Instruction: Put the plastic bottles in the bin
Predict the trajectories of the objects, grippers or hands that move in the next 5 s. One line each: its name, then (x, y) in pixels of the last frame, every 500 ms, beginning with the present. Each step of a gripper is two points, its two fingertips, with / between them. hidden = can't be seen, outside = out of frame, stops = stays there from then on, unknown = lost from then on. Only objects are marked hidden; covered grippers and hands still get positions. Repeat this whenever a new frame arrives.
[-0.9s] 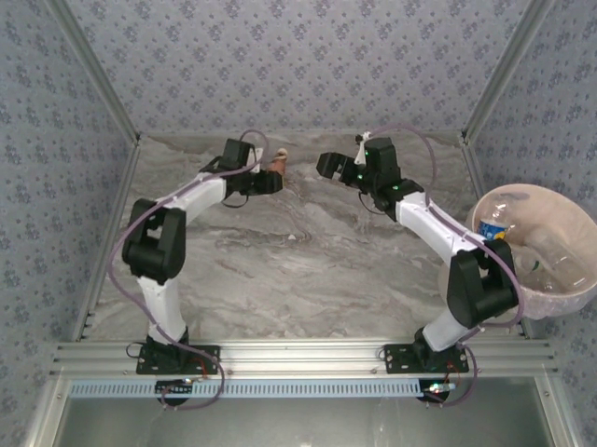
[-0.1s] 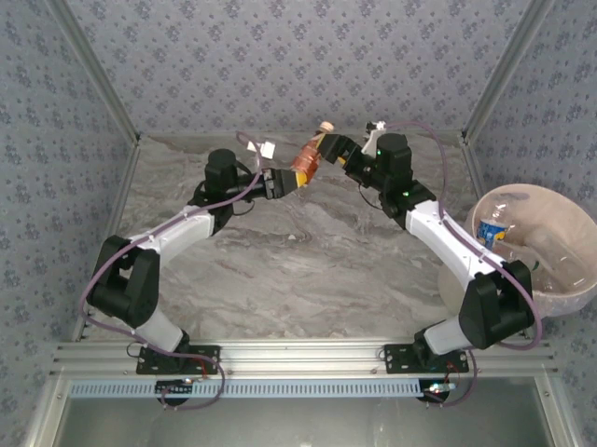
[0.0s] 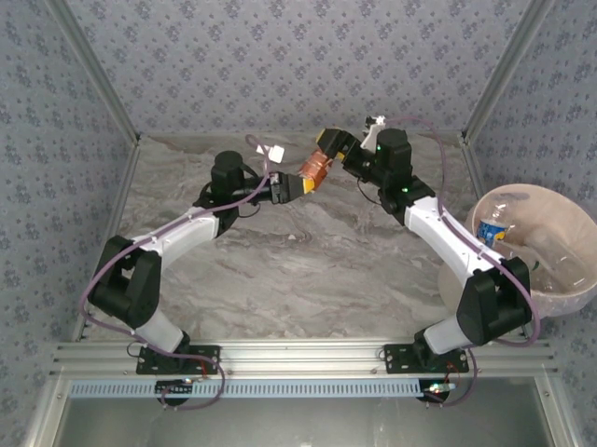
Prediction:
brown-labelled plastic bottle: (320, 163) (329, 163) (458, 156) hidden (556, 210) hidden (526, 222) (526, 222) hidden hidden (526, 222)
robot's left gripper: (308, 182)/(312, 183) (316, 184)/(322, 188) (316, 178)/(323, 187) (324, 173)/(332, 175) (335, 167)/(343, 168) (336, 168)/(344, 168) (335, 168)/(344, 169) (334, 170)/(343, 170) (334, 170)/(343, 170) (307, 166)/(321, 166) (209, 170)/(237, 160)
robot's right gripper: (320, 136)/(336, 149) (330, 138)/(337, 143) (468, 127)/(487, 131) (558, 169)/(579, 176) (557, 177)/(577, 181) (535, 177)/(569, 182) (527, 153)/(571, 161) (519, 174)/(548, 188) (536, 201)/(566, 218) (460, 153)/(495, 164) (356, 157)/(388, 151)

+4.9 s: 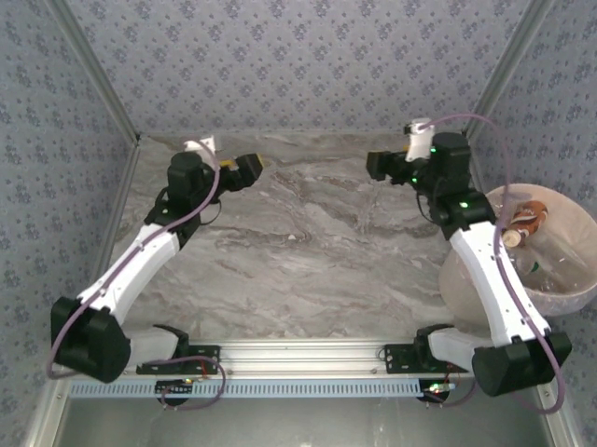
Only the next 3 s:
robot's left gripper: (232, 163)/(258, 157) (141, 212)/(171, 192) (152, 231)/(182, 218) (165, 213)/(196, 207) (161, 219)/(192, 212) stops
robot's right gripper: (372, 153)/(403, 149) (351, 178)/(383, 174) (384, 200)/(415, 200) (384, 212)/(414, 210) (387, 221)/(417, 219) (394, 209)/(425, 210) (395, 210)/(426, 210)

